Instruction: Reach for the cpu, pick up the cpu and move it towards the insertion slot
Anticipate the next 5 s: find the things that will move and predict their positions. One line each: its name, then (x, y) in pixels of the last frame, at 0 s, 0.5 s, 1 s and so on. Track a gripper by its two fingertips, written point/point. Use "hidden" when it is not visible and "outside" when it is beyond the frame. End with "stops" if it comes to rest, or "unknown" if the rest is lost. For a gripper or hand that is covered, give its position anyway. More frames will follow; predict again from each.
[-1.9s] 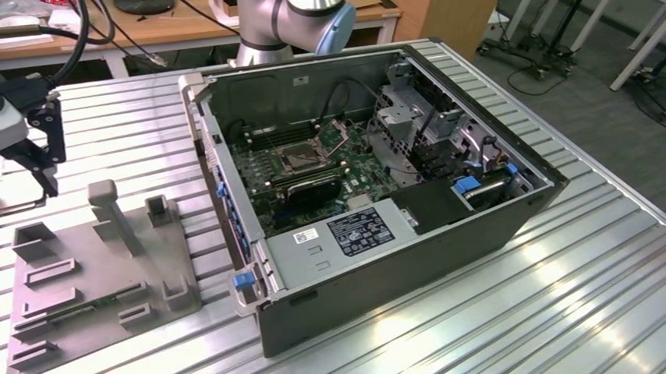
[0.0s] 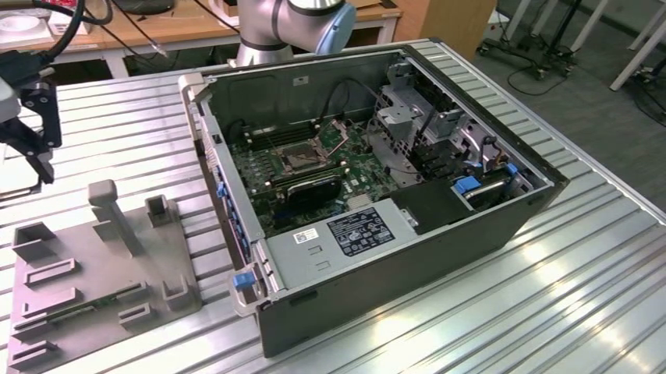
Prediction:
silver square CPU chip: (12, 178) (23, 176) (33, 175) (43, 173) (52, 171) (61, 168) (70, 166) (76, 163) (77, 161) (81, 158) (90, 156)
gripper: (49, 178)/outside (61, 175)/(7, 187) (69, 173)/(17, 186) (80, 172)/(29, 183) (95, 169)/(45, 180) (107, 166)/(58, 177) (109, 165)/(61, 175) (109, 162)/(61, 172) (109, 159)/(60, 169) (111, 157)/(63, 168) (122, 155)/(74, 165)

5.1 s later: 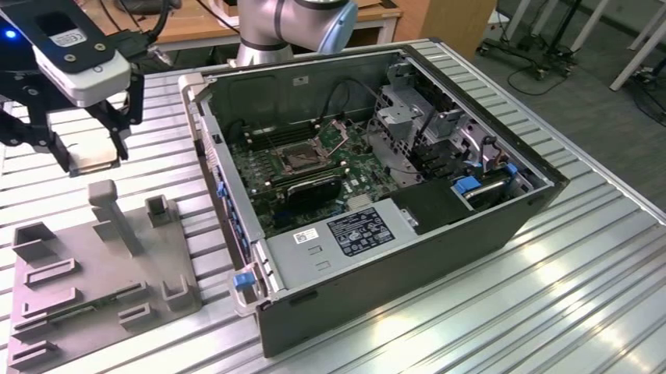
silver square CPU chip: (92, 156) (94, 155) (96, 155) (99, 154) (106, 153) (114, 151) (121, 150) (133, 148) (149, 145) (159, 144) (167, 143)
gripper: (124, 154)/(76, 165) (127, 154)/(80, 164) (127, 154)/(80, 164) (129, 153)/(82, 163) (134, 153)/(88, 163) (143, 151)/(98, 161) (149, 150)/(104, 160) (160, 148)/(116, 158) (173, 146)/(130, 155) (182, 145)/(141, 154) (191, 143)/(150, 152)

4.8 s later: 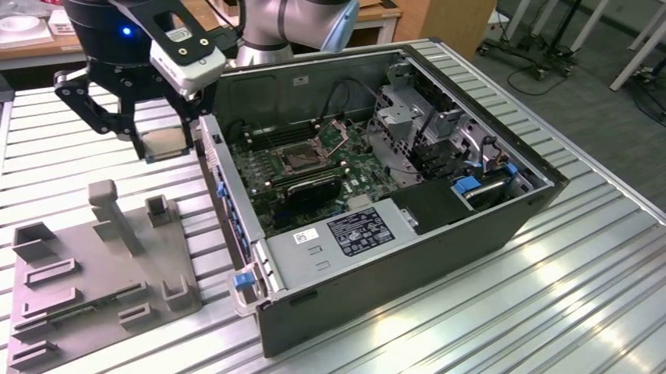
silver square CPU chip: (164, 143) (172, 142) (179, 141) (182, 140) (185, 139) (185, 139) (187, 139) (191, 139) (197, 137) (203, 136) (209, 135)
gripper: (188, 144)/(147, 153) (195, 142)/(155, 151) (202, 141)/(162, 150) (207, 140)/(168, 149) (207, 140)/(168, 149) (208, 140)/(169, 148) (208, 140)/(169, 148) (213, 139)/(174, 148) (220, 138)/(182, 146) (226, 136)/(189, 144) (231, 135)/(194, 143)

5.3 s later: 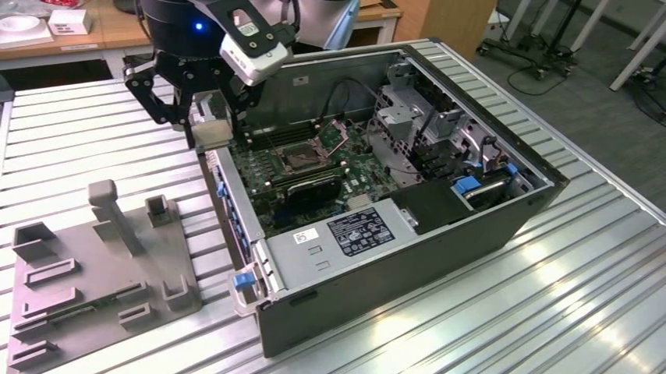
silver square CPU chip: (212, 134) (215, 133) (219, 132) (223, 132) (226, 131) (228, 130) (231, 130) (233, 129) (235, 129) (238, 128) (240, 128)
gripper: (232, 135)/(195, 143) (236, 134)/(199, 142) (239, 134)/(202, 141) (242, 133)/(205, 141) (244, 132)/(208, 140) (247, 132)/(211, 139) (250, 131)/(214, 139) (252, 131)/(217, 138) (254, 130)/(219, 138) stops

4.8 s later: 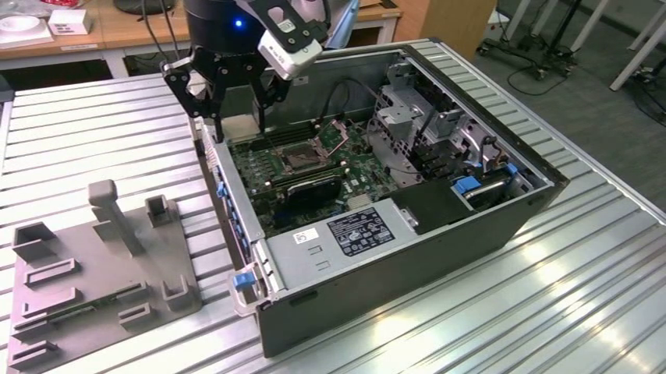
silver square CPU chip: (239, 128) (242, 127) (245, 127) (247, 127) (250, 127) (252, 127) (255, 127) (257, 126) (260, 125) stops
gripper: (258, 130)/(223, 137) (260, 129)/(225, 137) (262, 129)/(228, 136) (264, 128)/(230, 136) (267, 128)/(233, 135) (269, 128)/(235, 135) (271, 127)/(237, 135) (274, 127)/(240, 134) (276, 126)/(243, 134) stops

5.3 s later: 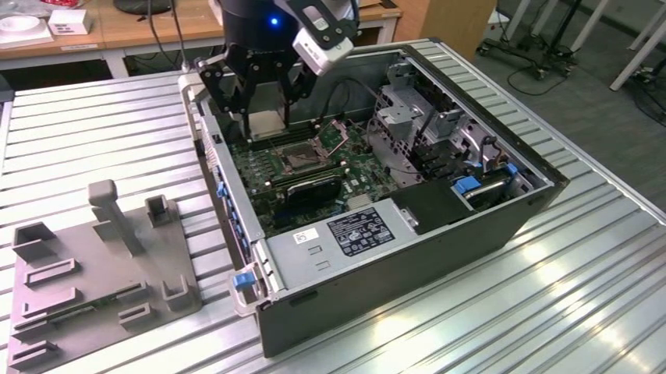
silver square CPU chip: (265, 124) (268, 123) (270, 122) (272, 121) (274, 120) (277, 119) (279, 118) (281, 117) (284, 117) stops
gripper: (281, 125)/(249, 133) (284, 125)/(251, 132) (286, 124)/(253, 131) (287, 123)/(255, 130) (290, 121)/(258, 128) (292, 120)/(260, 127) (294, 120)/(262, 126) (296, 119)/(265, 126) (298, 118)/(267, 125) stops

